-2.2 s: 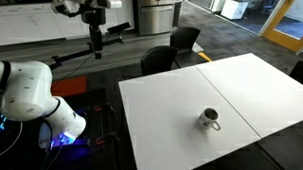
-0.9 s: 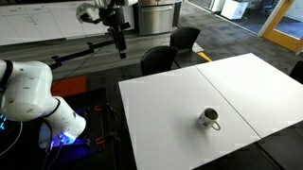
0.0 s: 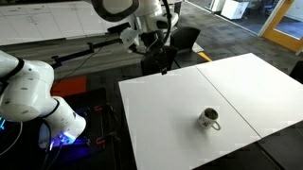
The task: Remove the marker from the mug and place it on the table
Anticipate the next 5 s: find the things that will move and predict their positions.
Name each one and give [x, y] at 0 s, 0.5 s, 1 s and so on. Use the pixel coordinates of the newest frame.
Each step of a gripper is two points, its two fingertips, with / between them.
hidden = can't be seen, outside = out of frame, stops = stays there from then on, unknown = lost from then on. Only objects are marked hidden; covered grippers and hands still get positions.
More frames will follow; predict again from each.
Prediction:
gripper: [165, 73]/[158, 63] [180, 83]/[173, 71] [194, 94]/[186, 81] [198, 102]/[190, 89] [200, 103]/[192, 90] [199, 108]/[191, 95] [198, 109]/[192, 96] [203, 113]/[196, 100] [208, 118]/[201, 105] [210, 121]/[204, 108] [210, 121]/[204, 108]

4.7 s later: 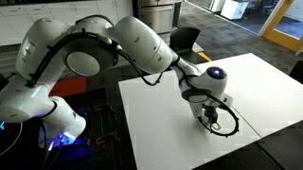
black and white marker: hidden hidden hidden hidden hidden hidden hidden hidden [214, 104] [209, 95] [196, 89]
gripper: [210, 122]/[204, 109] [210, 120]/[204, 108] [209, 120]/[204, 109] [209, 117]/[205, 110] [210, 117]/[206, 110] [209, 115]/[207, 112] [209, 115]/[208, 112] [214, 112]/[212, 108] [215, 103]/[213, 100] [211, 93]/[208, 90] [197, 86]/[195, 84]

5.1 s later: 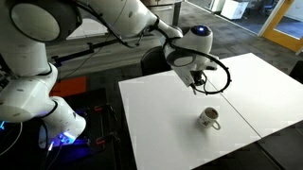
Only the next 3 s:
black and white marker: [195, 88] [184, 85] [177, 83] [173, 81] [167, 90] [157, 94] [151, 92]
gripper: [195, 86]/[193, 83] [184, 82]/[182, 80] [176, 80]/[174, 78] [172, 79]/[170, 78] [174, 80]/[168, 77] [177, 81]/[166, 75] [178, 81]/[167, 74]

